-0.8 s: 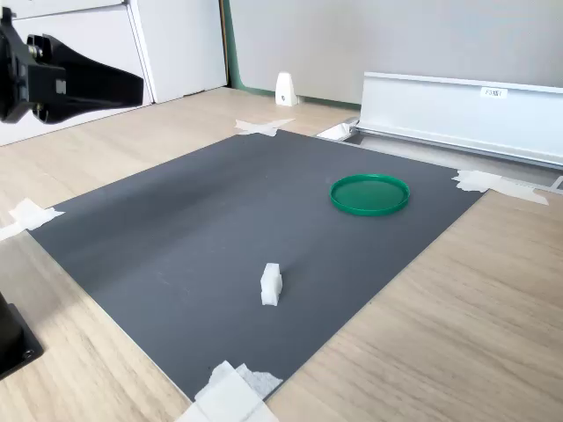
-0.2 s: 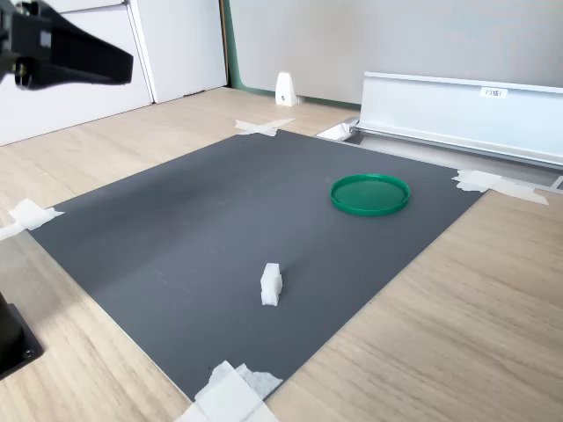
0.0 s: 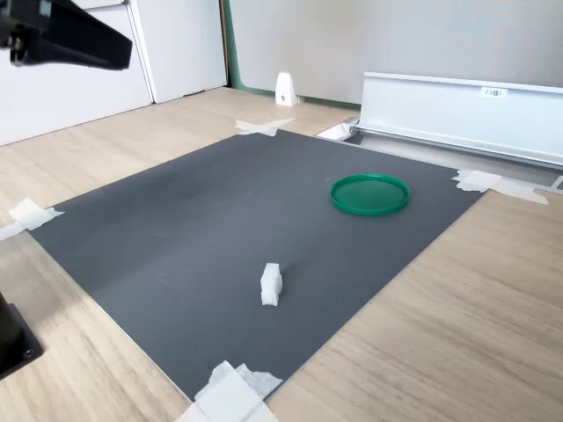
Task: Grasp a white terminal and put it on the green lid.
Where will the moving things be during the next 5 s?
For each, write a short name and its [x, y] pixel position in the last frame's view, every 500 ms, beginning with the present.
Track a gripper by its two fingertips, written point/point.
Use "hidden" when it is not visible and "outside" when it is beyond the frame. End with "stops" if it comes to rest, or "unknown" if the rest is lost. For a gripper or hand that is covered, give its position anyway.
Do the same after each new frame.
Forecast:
gripper: [122, 53]/[122, 53] [122, 92]/[122, 92] [166, 107]/[166, 107] [203, 144]/[217, 144] [192, 166]/[273, 160] [215, 163]/[302, 156] [228, 218]/[307, 209] [228, 269]/[302, 266] [240, 281]/[314, 280] [238, 281]/[308, 283] [259, 284]/[291, 285]

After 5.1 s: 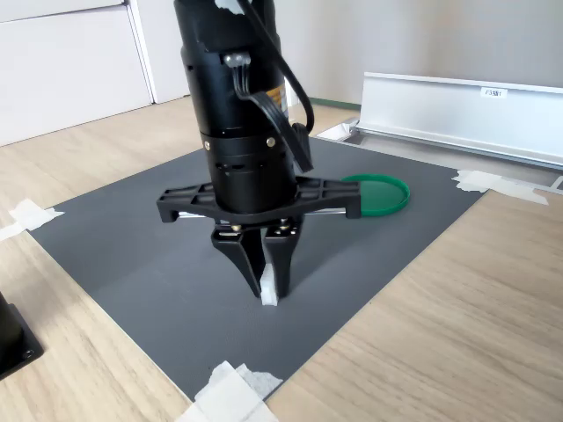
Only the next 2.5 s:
white terminal: [271, 284] [340, 176] [378, 115] [374, 178] [371, 184] [371, 184]
gripper: [265, 284]/[282, 285] [314, 218]/[325, 218] [375, 119]/[385, 117] [371, 179]/[379, 178] [342, 180]/[394, 177] outside

